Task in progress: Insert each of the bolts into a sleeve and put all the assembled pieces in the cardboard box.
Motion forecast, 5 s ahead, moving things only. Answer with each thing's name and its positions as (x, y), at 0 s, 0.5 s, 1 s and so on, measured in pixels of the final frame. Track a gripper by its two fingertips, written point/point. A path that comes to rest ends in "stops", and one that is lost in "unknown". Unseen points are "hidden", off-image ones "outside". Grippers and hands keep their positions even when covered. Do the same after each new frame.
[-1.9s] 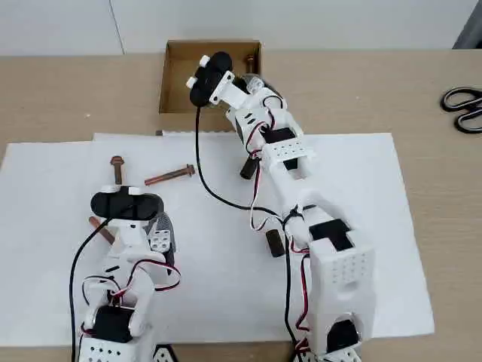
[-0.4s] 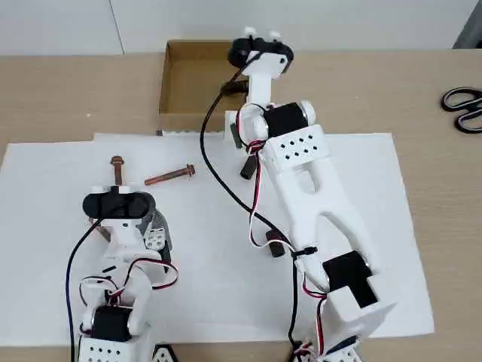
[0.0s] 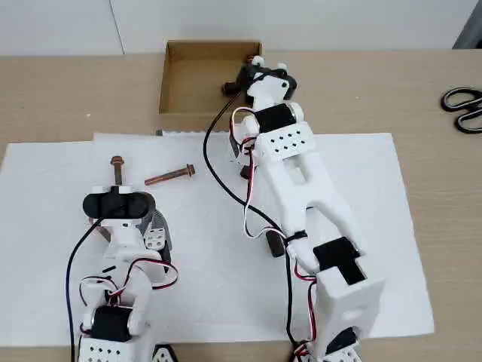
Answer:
black sleeve: (249, 167) (249, 167) (248, 167) (249, 167) (233, 164) hidden hidden hidden hidden hidden hidden
left gripper: (140, 206)/(153, 206) (140, 206)/(153, 206) (140, 206)/(153, 206) (140, 206)/(153, 206) (139, 206)/(152, 206) (139, 206)/(151, 206) (135, 206)/(148, 205) (126, 201)/(143, 201) (127, 189)/(146, 192) (141, 172)/(158, 180) (152, 160)/(168, 172)
right gripper: (238, 159)/(260, 163) (237, 163)/(258, 167) (238, 164)/(258, 170) (242, 164)/(257, 170) (226, 159)/(241, 163) (276, 154)/(292, 158) (341, 199)/(355, 206) (360, 237)/(374, 246) (367, 259)/(380, 269) (368, 266)/(381, 276) (369, 271)/(382, 281)

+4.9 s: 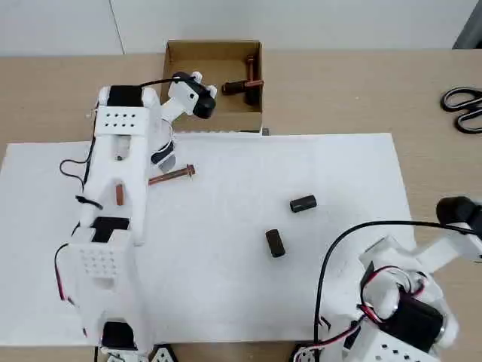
black sleeve: hidden hidden hidden hidden hidden (320, 224) (298, 227) (293, 227) hidden hidden hidden
copper bolt: (171, 175) hidden hidden hidden hidden (141, 164) (135, 185) (126, 220) (149, 219) (169, 214) (170, 210)
left gripper: (151, 159)/(167, 170) (156, 163)/(170, 177) (162, 167)/(174, 183) (166, 163)/(174, 177) (162, 147)/(170, 156) (146, 150)/(157, 155) (132, 177)/(145, 180) (124, 205)/(140, 204) (139, 205)/(155, 203) (152, 202)/(169, 199) (153, 198)/(170, 193)
right gripper: (369, 271)/(382, 281) (369, 271)/(382, 281) (369, 271)/(382, 281) (369, 270)/(382, 280) (353, 250)/(368, 256) (311, 226)/(329, 223) (289, 229)/(307, 224) (284, 229)/(302, 223) (241, 233)/(258, 225) (203, 239)/(220, 228) (199, 245)/(214, 233)

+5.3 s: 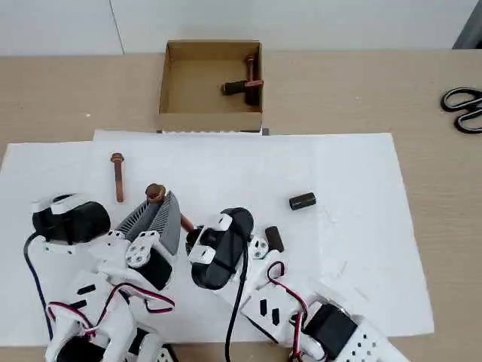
black sleeve: (198, 242) (198, 243) (198, 243) hidden hidden hidden (194, 233) (192, 235) hidden hidden hidden
copper bolt: (172, 209) (168, 216) (172, 219) (175, 224) (178, 230) (180, 233) (188, 232) (192, 235) (231, 215) (287, 185) hidden
left gripper: (154, 196)/(170, 192) (151, 204)/(168, 200) (156, 206)/(173, 202) (159, 211)/(177, 207) (163, 216)/(180, 212) (165, 219)/(182, 215) (171, 222)/(196, 222) (158, 218)/(179, 219) (142, 214)/(156, 214) (127, 210)/(140, 210) (123, 209)/(136, 209)
right gripper: (193, 248)/(206, 235) (193, 249)/(206, 236) (193, 249)/(206, 236) (188, 244)/(199, 229) (182, 239)/(191, 222) (179, 236)/(186, 217) (182, 234)/(188, 214) (181, 237)/(186, 218) (219, 215)/(229, 201) (274, 183)/(289, 177) (269, 125)/(285, 120)

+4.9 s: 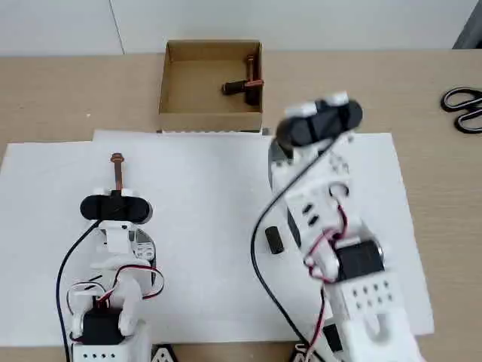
right gripper: (275, 140)/(291, 134) (243, 66)/(259, 62) (229, 71)/(245, 66) (219, 77)/(237, 71) (234, 101)/(256, 97) (255, 140)/(277, 139) (263, 192)/(285, 191) (268, 238)/(291, 235) (266, 245)/(287, 238) (264, 243)/(282, 236) (276, 239)/(292, 234)

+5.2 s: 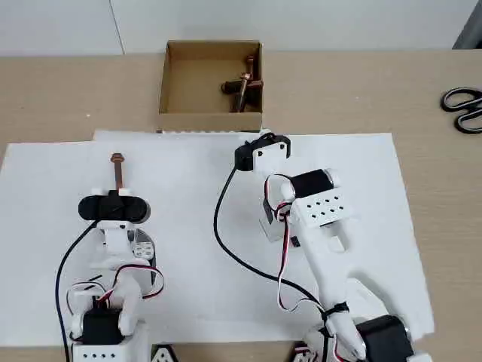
black sleeve: hidden hidden (297, 234) (307, 232) (324, 228) (341, 224) (351, 231) (362, 233) (362, 234) (362, 236) (361, 239)
left gripper: (123, 209)/(136, 209) (123, 209)/(136, 209) (123, 209)/(136, 209) (119, 206)/(133, 206) (114, 202)/(128, 201) (108, 197)/(123, 196) (105, 180)/(124, 179) (104, 169)/(125, 168) (105, 166)/(126, 164) (105, 170)/(126, 168) (110, 179)/(129, 178)
right gripper: (284, 237)/(300, 233) (289, 236)/(305, 233) (289, 236)/(305, 232) (299, 232)/(315, 230) (316, 227)/(332, 226) (333, 222)/(349, 223) (343, 229)/(359, 231) (354, 230)/(370, 233) (355, 230)/(370, 234) (354, 233)/(370, 236) (353, 236)/(369, 239)

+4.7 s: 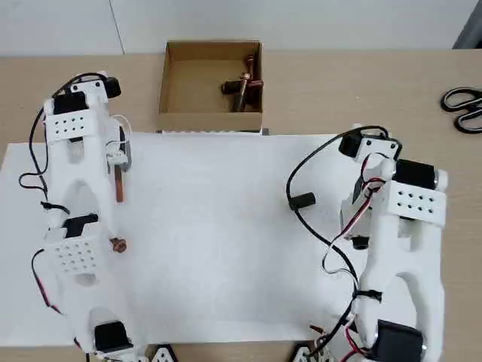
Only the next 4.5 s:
black sleeve: (361, 237) (361, 238) (357, 242) (343, 243) (329, 231) hidden hidden (215, 253) stops
copper bolt: (118, 176) (120, 176) (115, 162) (109, 154) (118, 187) (123, 210) (127, 225) (161, 215) (180, 211) (191, 214)
left gripper: (105, 172)/(126, 170) (113, 179)/(128, 178) (110, 164)/(122, 162) (103, 154)/(116, 152) (111, 187)/(125, 186) (116, 209)/(130, 206) (119, 222)/(133, 217) (153, 211)/(166, 206) (171, 208)/(185, 202) (182, 211)/(195, 205)
right gripper: (354, 234)/(370, 237) (354, 236)/(370, 239) (349, 240)/(365, 242) (334, 242)/(351, 242) (321, 233)/(339, 230) (285, 237)/(301, 231) (232, 250)/(247, 241) (214, 259)/(228, 247) (208, 259)/(222, 246) (208, 258)/(221, 245)

